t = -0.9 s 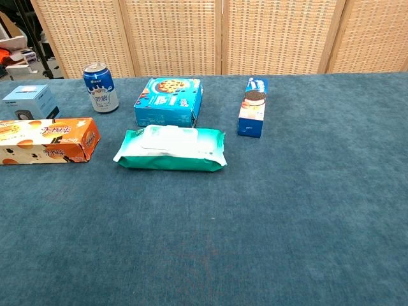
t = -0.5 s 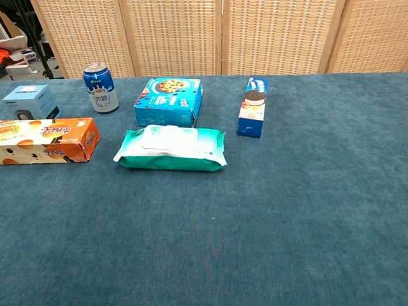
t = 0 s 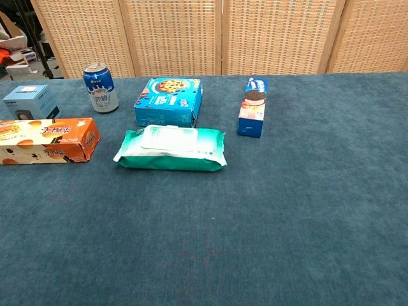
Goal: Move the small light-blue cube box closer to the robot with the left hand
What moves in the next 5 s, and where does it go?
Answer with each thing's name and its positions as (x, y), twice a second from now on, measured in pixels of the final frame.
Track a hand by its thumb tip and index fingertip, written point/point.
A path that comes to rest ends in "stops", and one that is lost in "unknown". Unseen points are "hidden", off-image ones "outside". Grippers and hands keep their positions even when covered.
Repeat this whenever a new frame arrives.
small light-blue speaker box: (33, 105) (33, 105) (32, 105) (28, 101) (21, 85) (8, 113) (4, 153) (16, 179) (20, 185) (19, 185) (20, 177)
left five-fingered robot hand: outside (9, 105)/(35, 55) (17, 111)/(37, 69) (27, 112)/(43, 79) (22, 87)/(33, 55) outside outside (0, 195)/(34, 143) (0, 196)/(53, 135) (1, 203)/(58, 151) (9, 192)/(44, 153)

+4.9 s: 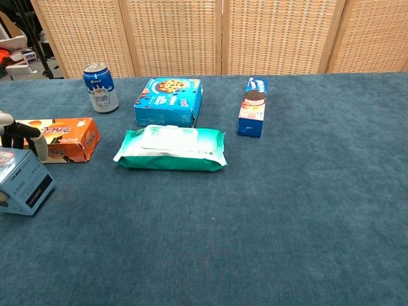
small light-blue speaker box: (17, 181) (32, 163) (47, 170) (53, 199) (54, 203) (54, 203) (54, 203) (51, 198) (63, 173) (55, 166) (70, 194)
left five-fingered robot hand: (7, 198)/(44, 159) (16, 169)/(43, 131) (28, 170)/(48, 135) (25, 191)/(50, 129) (10, 200)/(48, 117) (39, 220)/(94, 146) (48, 222)/(98, 156) (53, 216)/(94, 159) (59, 183)/(86, 131) (43, 168)/(65, 124) (57, 205)/(82, 144)

